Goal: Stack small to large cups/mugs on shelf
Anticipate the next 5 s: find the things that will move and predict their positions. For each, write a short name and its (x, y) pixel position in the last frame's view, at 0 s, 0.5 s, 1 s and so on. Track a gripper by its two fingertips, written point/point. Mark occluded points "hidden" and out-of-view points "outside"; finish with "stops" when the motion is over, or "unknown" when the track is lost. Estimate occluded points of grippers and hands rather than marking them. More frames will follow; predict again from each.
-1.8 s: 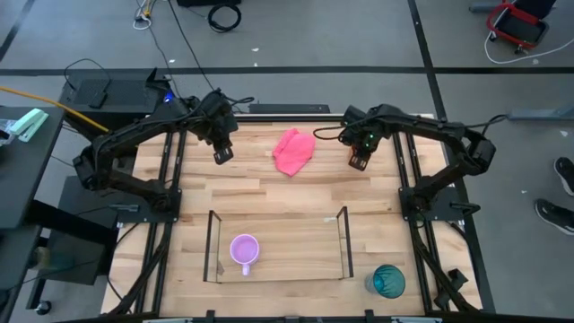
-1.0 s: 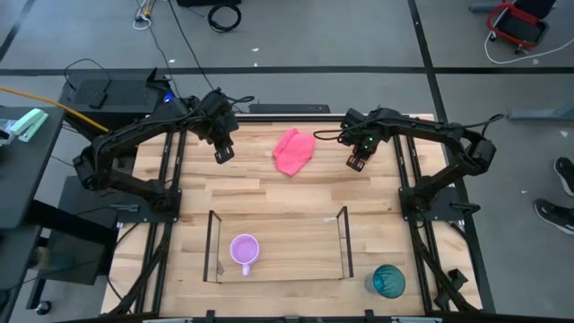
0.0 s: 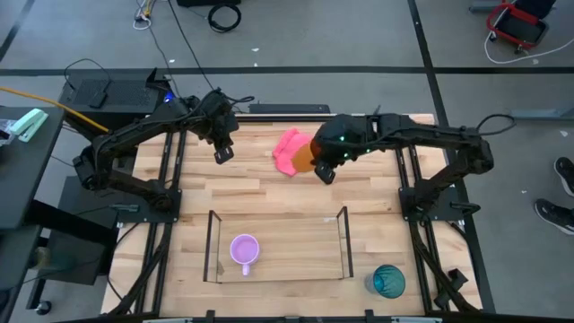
orange mug: (306, 157) hidden hidden hidden hidden hidden hidden hidden (284, 183) stops
robot's left gripper: (232, 143)/(233, 144) (233, 144)/(233, 144) (237, 149)/(237, 149) (247, 160)/(247, 160) (254, 175)/(254, 175) (254, 176)/(254, 177) (254, 176)/(254, 177) (252, 175)/(252, 175) (256, 170)/(256, 171) (262, 166)/(262, 167) (269, 172)/(269, 172)
robot's right gripper: (311, 163)/(311, 163) (298, 187)/(299, 186) (292, 191)/(293, 190) (290, 185)/(291, 184) (286, 183)/(287, 183) (285, 193)/(285, 191) (282, 197)/(283, 192) (289, 194)/(290, 189) (303, 199)/(303, 193) (301, 197)/(301, 197) (288, 194)/(288, 194)

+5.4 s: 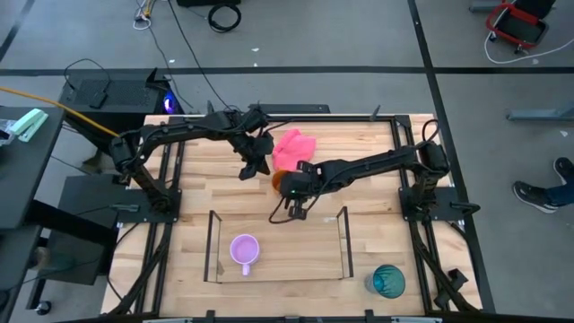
robot's left gripper: (269, 173)/(269, 174) (269, 173)/(269, 174) (266, 172)/(266, 172) (263, 163)/(263, 163) (265, 170)/(265, 170) (268, 184)/(268, 184) (275, 195)/(274, 196) (275, 193)/(274, 194) (268, 183)/(268, 183) (252, 164)/(252, 164) (245, 155)/(245, 156)
robot's right gripper: (290, 192)/(290, 192) (295, 179)/(296, 179) (301, 164)/(301, 164) (302, 171)/(302, 171) (301, 175)/(301, 175) (302, 175)/(302, 175) (303, 176)/(303, 176) (304, 177)/(304, 177) (304, 167)/(304, 166) (300, 166)/(301, 161) (294, 163)/(296, 158)

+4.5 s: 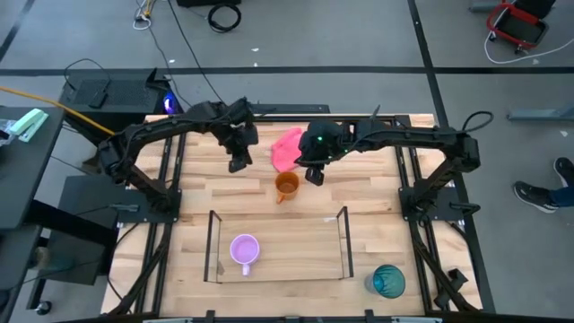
robot's left gripper: (252, 164)/(252, 164) (245, 155)/(245, 156) (240, 166)/(240, 166) (236, 171)/(236, 171) (235, 172)/(235, 172) (236, 171)/(236, 172) stops
robot's right gripper: (300, 166)/(301, 161) (294, 163)/(296, 158) (294, 173)/(295, 168) (290, 178)/(291, 173) stops

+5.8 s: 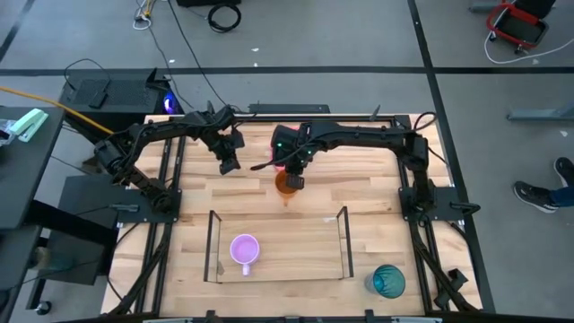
orange mug: (287, 185) (288, 203) (286, 230) (283, 254) (280, 256) (284, 254) stops
robot's right gripper: (287, 172)/(287, 171) (287, 181)/(287, 180) (291, 224)/(290, 223) (282, 240)/(282, 239) (284, 244)/(284, 243) (284, 241)/(284, 240) (284, 239)/(284, 237) (284, 240)/(284, 237) (284, 242)/(284, 235) (295, 221)/(295, 214) (338, 201)/(340, 194)

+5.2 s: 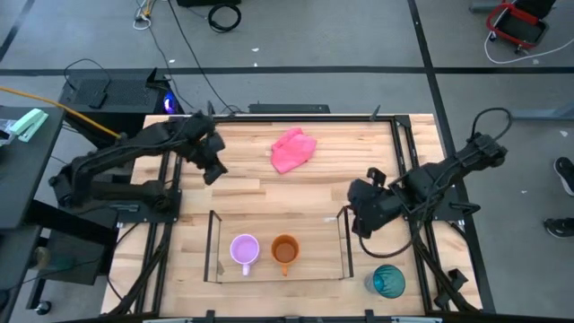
robot's left gripper: (229, 170)/(229, 171) (202, 185)/(202, 185) (192, 206)/(192, 206) (201, 226)/(201, 227) (210, 233)/(210, 234) (216, 234)/(216, 235) (220, 232)/(221, 233) (223, 232)/(224, 233) (215, 230)/(216, 231) (207, 227)/(207, 227) (206, 210)/(206, 210)
robot's right gripper: (347, 207)/(349, 201) (361, 213)/(363, 209) (363, 221)/(363, 220) (361, 222)/(361, 222) (355, 229)/(355, 229) (353, 235)/(353, 235) (357, 240)/(357, 240) (358, 240)/(358, 240) (358, 240)/(358, 240) (358, 241)/(358, 241) (364, 240)/(364, 240)

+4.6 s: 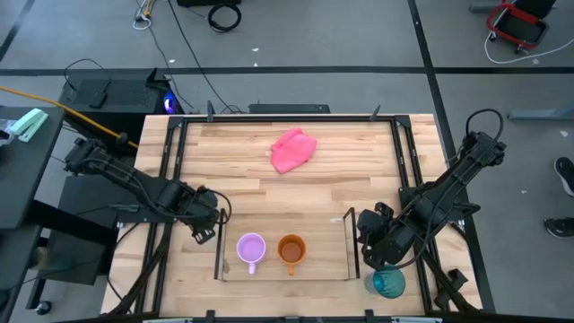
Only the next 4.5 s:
robot's left gripper: (203, 222)/(204, 223) (207, 207)/(207, 207) (207, 192)/(208, 192) (218, 167)/(219, 167) (221, 147)/(222, 148) (219, 164)/(219, 164) (209, 166)/(210, 166) (210, 169)/(211, 169) (213, 165)/(214, 166) (214, 163)/(215, 164)
robot's right gripper: (359, 241)/(359, 241) (368, 239)/(369, 239) (384, 236)/(384, 235) (385, 230)/(385, 230) (385, 231)/(386, 230) (382, 229)/(383, 228) (387, 238)/(387, 238) (393, 256)/(395, 254) (395, 269)/(398, 265) (399, 274)/(402, 271)

